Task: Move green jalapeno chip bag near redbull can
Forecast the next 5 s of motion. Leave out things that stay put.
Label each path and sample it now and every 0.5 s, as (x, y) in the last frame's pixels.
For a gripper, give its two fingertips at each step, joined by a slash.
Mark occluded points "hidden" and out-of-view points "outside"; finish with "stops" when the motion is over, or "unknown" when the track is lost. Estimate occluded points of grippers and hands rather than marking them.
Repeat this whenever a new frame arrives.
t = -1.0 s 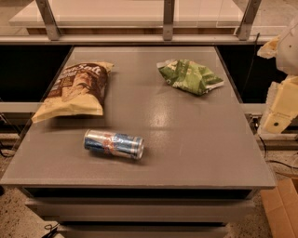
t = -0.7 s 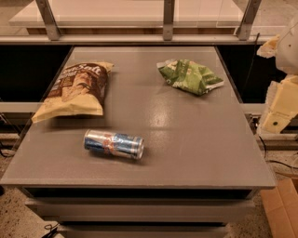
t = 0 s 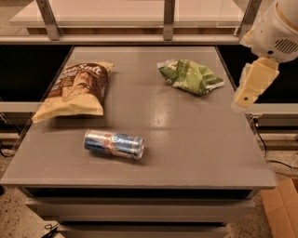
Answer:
green jalapeno chip bag: (189, 77) (189, 77) (189, 77) (189, 77) (186, 76) (183, 75) (178, 72) (178, 70) (180, 71) (181, 78) (181, 86)
robot gripper with yellow fingers: (237, 109)/(236, 97) (215, 96)/(216, 84) (199, 92)/(201, 78) (188, 90)/(191, 75) (185, 85)/(188, 74) (183, 80)/(185, 73) (181, 73)/(182, 66) (181, 70)/(183, 64) (184, 71)/(185, 65) (184, 79)/(185, 72) (183, 86)/(184, 79)

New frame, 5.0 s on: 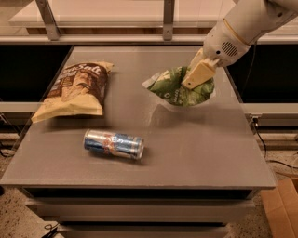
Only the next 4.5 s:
green jalapeno chip bag: (181, 86) (175, 91) (170, 97) (167, 103) (167, 110) (166, 116) (163, 119) (158, 121) (155, 127) (155, 128)
robot gripper with yellow fingers: (183, 86)/(184, 79) (178, 91)/(179, 84) (173, 97)/(174, 89) (170, 103)/(171, 96) (170, 110)/(171, 103) (168, 116)/(169, 108) (165, 119)/(166, 111) (158, 122)/(159, 113) (150, 130)/(155, 117) (147, 137)/(154, 114)

